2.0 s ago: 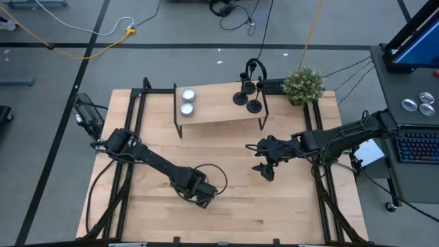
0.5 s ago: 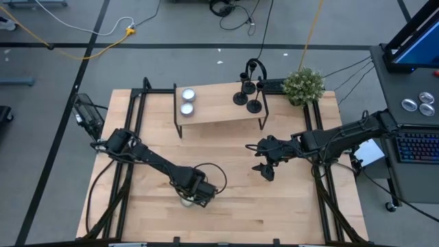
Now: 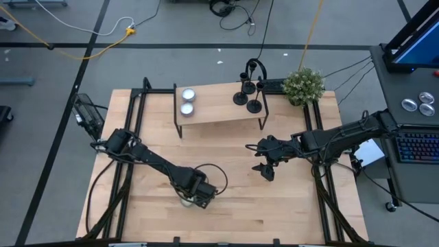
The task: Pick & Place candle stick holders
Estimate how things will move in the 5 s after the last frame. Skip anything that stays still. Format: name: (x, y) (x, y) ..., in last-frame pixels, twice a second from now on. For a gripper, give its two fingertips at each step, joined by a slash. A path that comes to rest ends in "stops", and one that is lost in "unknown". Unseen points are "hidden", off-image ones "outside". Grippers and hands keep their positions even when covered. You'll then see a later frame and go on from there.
pale green candle tin: (188, 200) (188, 200) (188, 200) (188, 200) (188, 200) hidden hidden hidden hidden hidden (200, 102)
robot's left gripper: (187, 192)/(199, 200) (183, 195)/(196, 204) (180, 197)/(194, 205) (179, 198)/(192, 206) (181, 197)/(192, 204) (190, 185)/(201, 193) (199, 138)/(210, 147) (197, 97)/(208, 104) (200, 96)/(209, 104) (198, 98)/(207, 107) (196, 97)/(205, 107)

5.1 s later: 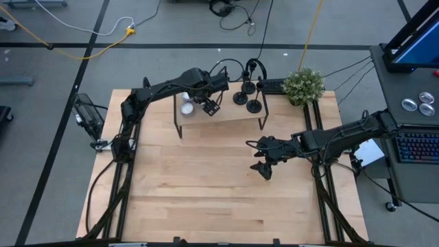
robot's left gripper: (195, 96)/(205, 106) (194, 96)/(203, 107) (193, 94)/(203, 104) (180, 81)/(192, 92) (173, 107)/(183, 118) (171, 127)/(177, 136) (166, 130)/(174, 137) (172, 132)/(175, 144) (176, 141)/(175, 152) stops
robot's right gripper: (250, 167)/(254, 157) (250, 167)/(254, 157) (250, 167)/(254, 157) (253, 168)/(256, 156) (260, 164)/(263, 151) (274, 156)/(276, 145) (282, 154)/(283, 144) (283, 153)/(283, 143) (285, 152)/(283, 140) (279, 158)/(278, 147) (280, 162)/(278, 150)

